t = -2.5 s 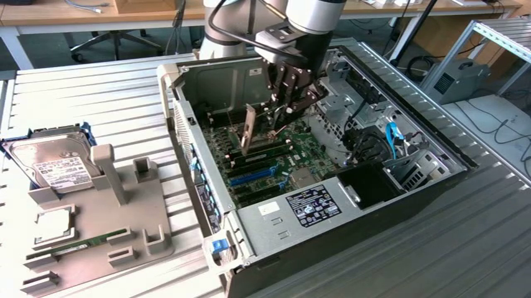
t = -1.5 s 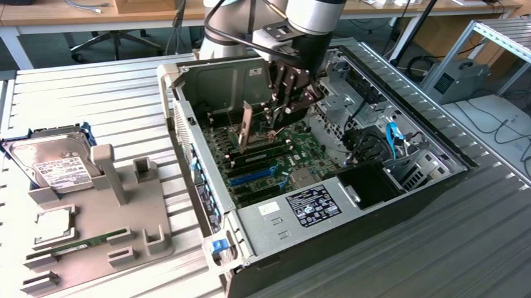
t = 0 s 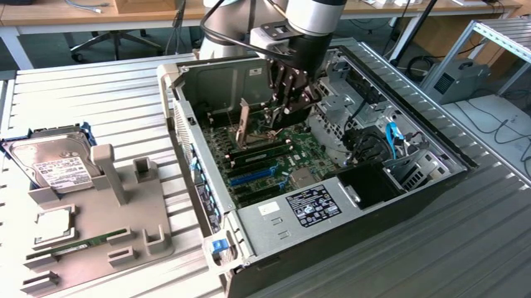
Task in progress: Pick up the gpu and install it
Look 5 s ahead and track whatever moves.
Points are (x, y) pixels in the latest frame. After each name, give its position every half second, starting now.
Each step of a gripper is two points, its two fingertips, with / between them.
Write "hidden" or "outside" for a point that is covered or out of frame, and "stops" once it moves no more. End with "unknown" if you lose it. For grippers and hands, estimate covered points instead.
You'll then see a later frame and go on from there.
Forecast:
graphics card with metal bracket: (277, 119) (277, 119) (277, 119) (277, 119) (276, 118) (278, 120) (280, 124) (283, 127) (285, 131) stops
gripper: (278, 112)/(283, 118) (278, 112)/(283, 118) (278, 112)/(283, 118) (279, 112)/(283, 118) (279, 112)/(283, 118) (279, 112)/(283, 118) (281, 116)/(285, 122) (285, 122)/(289, 128) (288, 126)/(292, 133) stops

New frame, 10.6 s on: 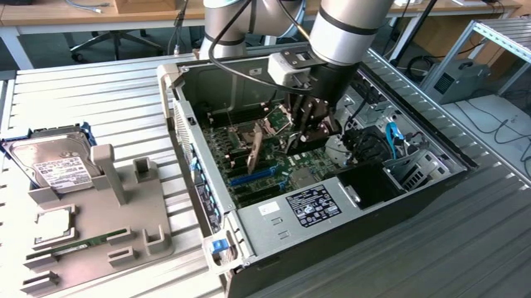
graphics card with metal bracket: (293, 144) (293, 145) (294, 146) (295, 147) (295, 148) (296, 150) (297, 151) (297, 152) stops
gripper: (295, 137)/(299, 144) (295, 139)/(300, 145) (296, 140)/(301, 146) (297, 141)/(301, 147) (297, 142)/(302, 148) (298, 143)/(303, 149) (299, 144)/(303, 151) stops

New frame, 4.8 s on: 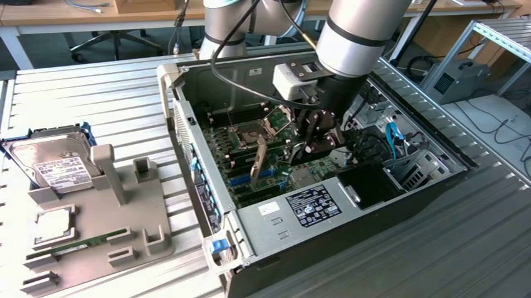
graphics card with metal bracket: (296, 154) (292, 156) (289, 157) (285, 158) (283, 158) (280, 158) stops
gripper: (299, 147)/(303, 154) (296, 148)/(301, 155) (293, 150)/(297, 157) (289, 151)/(294, 158) (288, 151)/(292, 158) (285, 152)/(289, 159) (283, 152)/(287, 159) stops

